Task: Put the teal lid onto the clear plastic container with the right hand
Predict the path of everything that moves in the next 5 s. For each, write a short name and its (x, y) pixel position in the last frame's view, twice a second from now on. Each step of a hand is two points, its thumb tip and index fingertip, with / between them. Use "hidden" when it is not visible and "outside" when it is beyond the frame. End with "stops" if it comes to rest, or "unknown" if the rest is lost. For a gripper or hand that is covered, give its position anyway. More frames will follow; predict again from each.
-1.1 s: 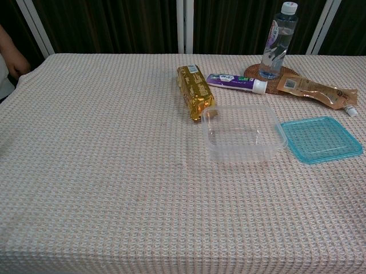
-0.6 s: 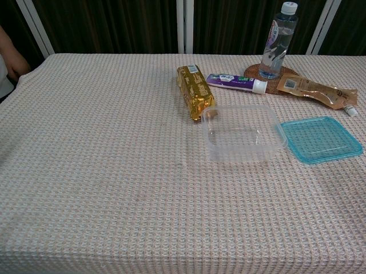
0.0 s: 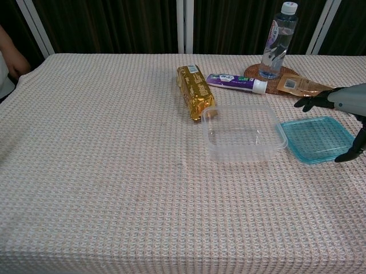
teal plastic lid: (321, 139) (321, 139) (325, 128) (322, 112) (296, 112) (259, 121) (252, 125) (248, 126) (250, 126) (251, 126) (246, 126)
right robot hand: (336, 160)/(304, 111) (332, 162)/(302, 116) (335, 152)/(309, 106) (330, 136)/(307, 89) (302, 136)/(283, 88) (264, 144)/(250, 98) (255, 148)/(242, 103) (249, 151)/(238, 104) (250, 151)/(241, 104) (249, 150)/(243, 104) (243, 151)/(239, 104)

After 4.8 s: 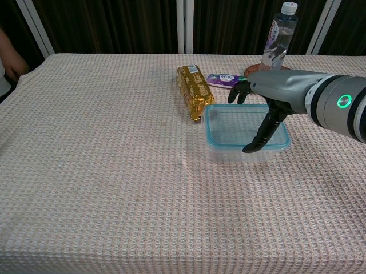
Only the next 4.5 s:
right robot hand: (244, 151)/(240, 104) (243, 151)/(238, 105) (244, 153)/(237, 101) (251, 161)/(233, 100) (258, 192)/(229, 137) (254, 194)/(225, 140) (253, 184)/(226, 131) (239, 157)/(221, 112) (232, 154)/(215, 111) (234, 154)/(217, 111)

